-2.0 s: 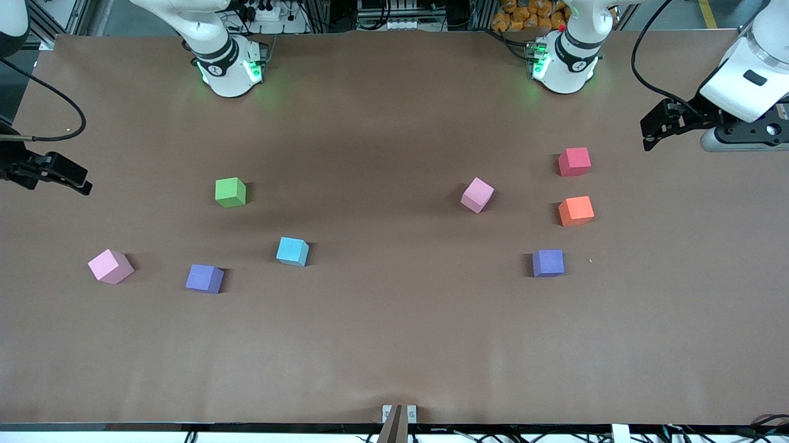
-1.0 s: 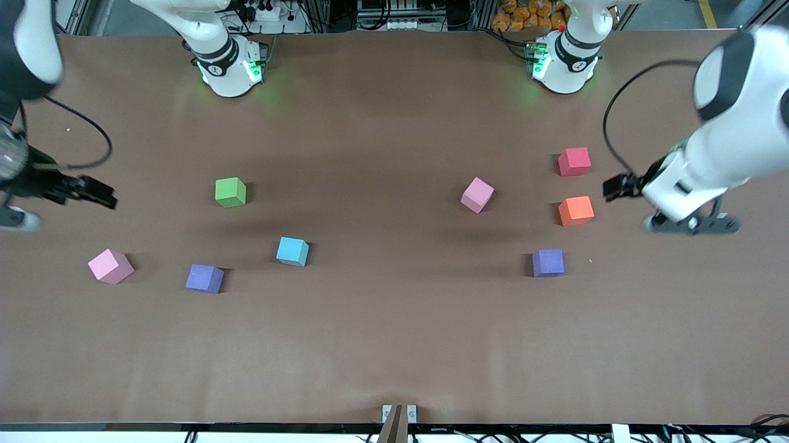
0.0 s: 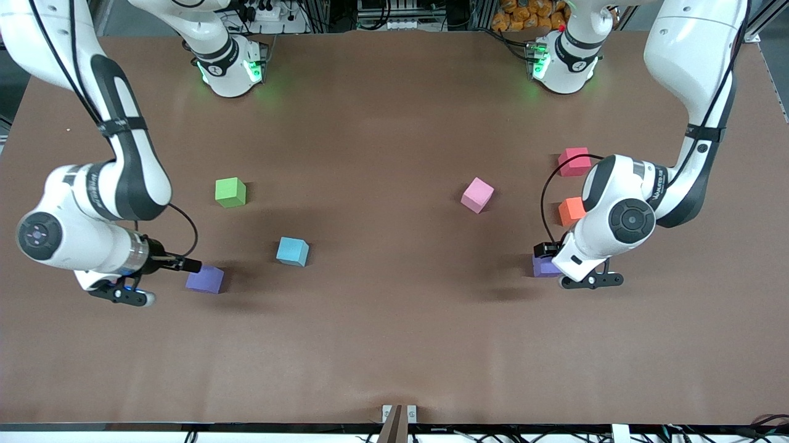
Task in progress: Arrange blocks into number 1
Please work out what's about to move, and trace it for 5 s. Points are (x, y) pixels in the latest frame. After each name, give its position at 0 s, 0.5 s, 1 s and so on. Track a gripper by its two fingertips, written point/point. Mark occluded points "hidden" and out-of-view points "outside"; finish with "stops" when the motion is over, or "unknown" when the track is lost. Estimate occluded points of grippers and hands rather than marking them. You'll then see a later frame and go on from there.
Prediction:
purple cube: (205, 278) (205, 278) (205, 278) (206, 280) (208, 279) (210, 269) (213, 259) (280, 224) (343, 191) (356, 174) (369, 157)
robot's left gripper: (542, 256)/(578, 253) (542, 259)/(577, 256) (544, 259)/(579, 257) (542, 263)/(577, 260) (541, 265)/(575, 260) (537, 266)/(569, 258) (534, 264)/(561, 258) (535, 265)/(555, 260) (528, 258)/(549, 255) (497, 244)/(518, 242) (466, 223)/(487, 220)
robot's right gripper: (164, 260)/(198, 267) (179, 267)/(210, 274) (186, 271)/(216, 278) (195, 275)/(223, 281) (200, 277)/(219, 281) (186, 281)/(206, 285) (189, 264)/(210, 267) (278, 220)/(299, 221) (345, 180)/(365, 178) (366, 147)/(384, 146) (362, 148)/(387, 147)

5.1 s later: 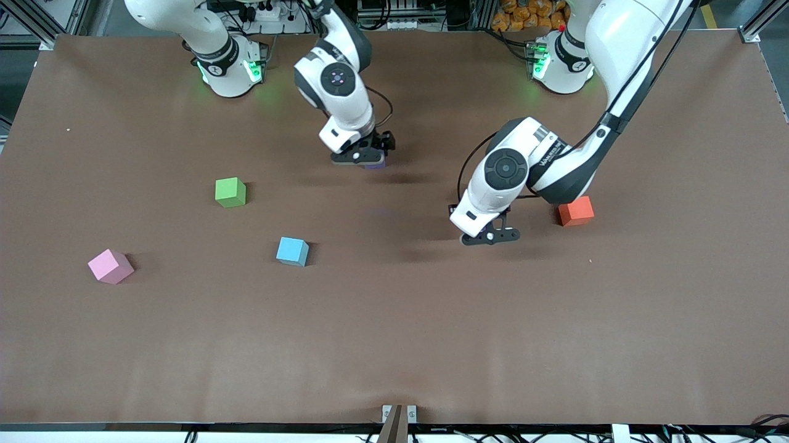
light blue cube: (292, 251) (292, 251) (292, 251) (292, 251) (292, 251) (292, 251) (284, 253) (283, 248) (283, 242) (288, 237) (330, 216)
robot's left gripper: (462, 219)/(482, 217) (426, 200)/(446, 196) (384, 170)/(403, 167) (377, 175)/(395, 172) (370, 172)/(388, 169) (368, 169)/(385, 166) (364, 169)/(382, 167) (362, 168)/(380, 166) (356, 171)/(385, 167) (363, 179)/(395, 173) (423, 190)/(454, 178)
robot's right gripper: (355, 153)/(385, 153) (316, 182)/(348, 183) (262, 224)/(294, 225) (272, 248)/(304, 249) (275, 254)/(306, 256) (283, 257)/(302, 258) (276, 259)/(294, 261) (270, 251)/(288, 253) (269, 246)/(287, 248) (276, 242)/(295, 245) (321, 221)/(340, 222)

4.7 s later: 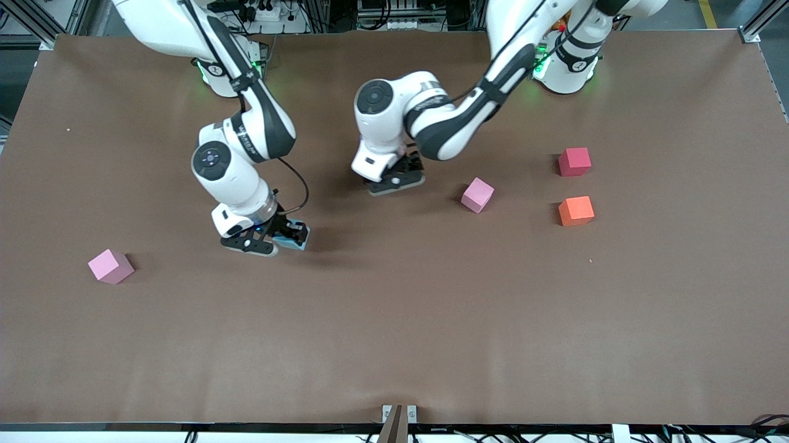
light blue cube: (292, 235) (346, 208) hidden hidden hidden (376, 185) stops
robot's left gripper: (380, 186)/(411, 177) (443, 188)/(474, 173) (483, 197)/(508, 176) (474, 194)/(493, 169) (469, 189)/(487, 165) (475, 197)/(492, 173) (474, 204)/(489, 180) stops
robot's right gripper: (283, 239)/(302, 242) (340, 211)/(359, 211) (365, 193)/(383, 191) (367, 191)/(387, 189) (359, 193)/(390, 190) (288, 222)/(322, 222) (221, 230)/(253, 226) (189, 233)/(220, 227) (204, 216)/(234, 210) (209, 207)/(237, 200) (213, 203)/(242, 195)

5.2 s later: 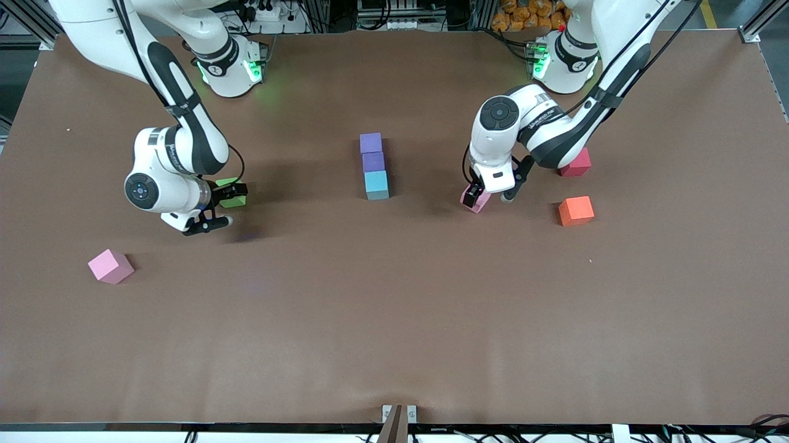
pink cube: (477, 196) (477, 196) (477, 196) (477, 196) (471, 206) (426, 212) (406, 213) hidden (385, 209) (383, 206) (381, 202)
green cube: (229, 192) (229, 192) (227, 202) (221, 227) (229, 240) (242, 250) (240, 253) (244, 252) (254, 250) (263, 247) (271, 244)
robot's left gripper: (472, 203)/(486, 178) (468, 201)/(484, 176) (466, 204)/(483, 180) (471, 204)/(485, 188) (461, 212)/(477, 200) (419, 216)/(438, 207) (389, 220)/(410, 215) (381, 219)/(401, 214) (376, 214)/(396, 209) (371, 211)/(392, 206) (367, 201)/(392, 195)
robot's right gripper: (216, 200)/(244, 192) (221, 194)/(243, 188) (219, 200)/(237, 196) (213, 226)/(232, 222) (221, 239)/(241, 237) (233, 247)/(253, 248) (230, 252)/(250, 255) (235, 251)/(254, 255) (248, 247)/(267, 252) (261, 243)/(279, 249) (265, 242)/(283, 248)

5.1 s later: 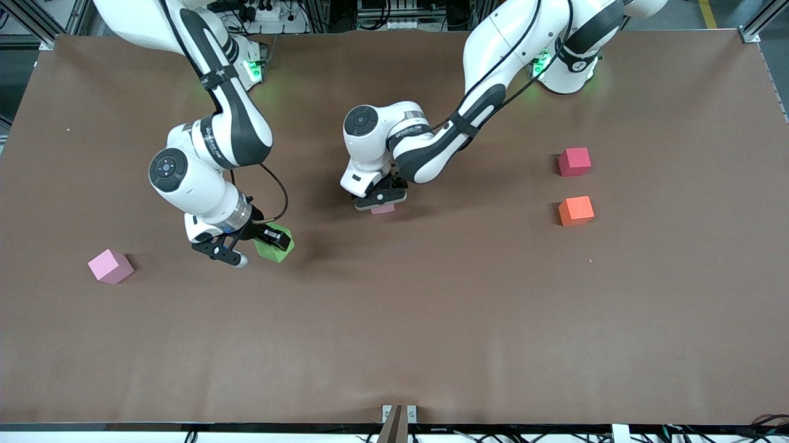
green cube: (274, 244) (299, 238) (327, 232) (373, 230) (377, 226) (380, 221) stops
robot's left gripper: (365, 201)/(395, 194) (377, 210)/(409, 200) (444, 249)/(477, 229) (528, 280)/(562, 257) (558, 268)/(593, 245) (587, 228)/(626, 211) (592, 213)/(631, 197) (600, 211)/(639, 195) (604, 206)/(644, 191) (630, 202)/(675, 189) (651, 183)/(703, 174)
robot's right gripper: (267, 241)/(286, 247) (273, 240)/(291, 246) (322, 229)/(341, 233) (366, 229)/(386, 230) (369, 228)/(389, 227) (375, 220)/(395, 218) (373, 219)/(393, 218) (366, 217)/(397, 216) (340, 227)/(374, 230) (237, 233)/(276, 238) (141, 218)/(185, 224)

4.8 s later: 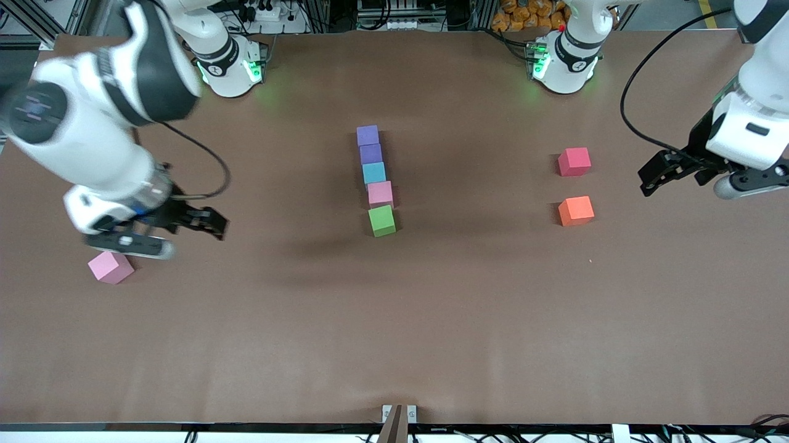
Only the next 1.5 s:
robot's left gripper: (645, 194)/(695, 183) (654, 160)/(710, 156) (657, 148)/(713, 144) (655, 147)/(711, 144)
robot's right gripper: (180, 230)/(222, 236) (107, 199)/(153, 203) (84, 176)/(132, 181) (60, 174)/(108, 181)

